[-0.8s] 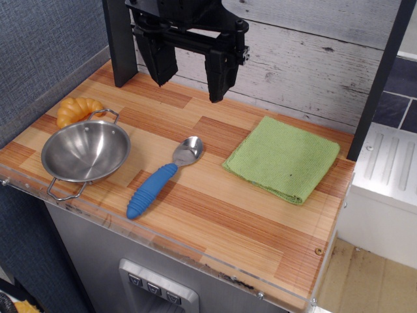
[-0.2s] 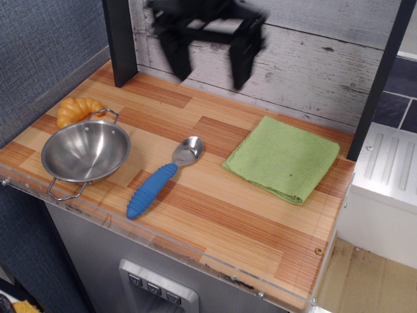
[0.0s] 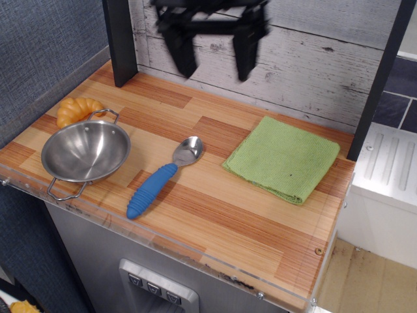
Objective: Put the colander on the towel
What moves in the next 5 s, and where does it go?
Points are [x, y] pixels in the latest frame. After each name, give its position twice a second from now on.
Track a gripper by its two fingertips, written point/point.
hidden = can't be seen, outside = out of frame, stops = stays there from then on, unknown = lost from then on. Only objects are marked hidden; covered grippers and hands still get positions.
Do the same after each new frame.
steel colander: [86, 153] [86, 153] [88, 152] [92, 152] [99, 147] [99, 147] [149, 134] [241, 145] [264, 142] stops
folded green towel: [282, 159] [282, 159] [282, 159] [282, 159] [282, 159] [282, 159] [282, 159] [282, 158] [281, 152] stops
black robot gripper: [188, 78]/[243, 81] [131, 116]/[176, 125] [103, 150]/[140, 163] [115, 169]/[150, 186] [121, 169]/[142, 182] [121, 164]/[134, 174] [164, 120]/[173, 125] [260, 134]/[269, 142] [286, 145]/[298, 155] [266, 149]/[287, 156] [216, 129]/[245, 138]

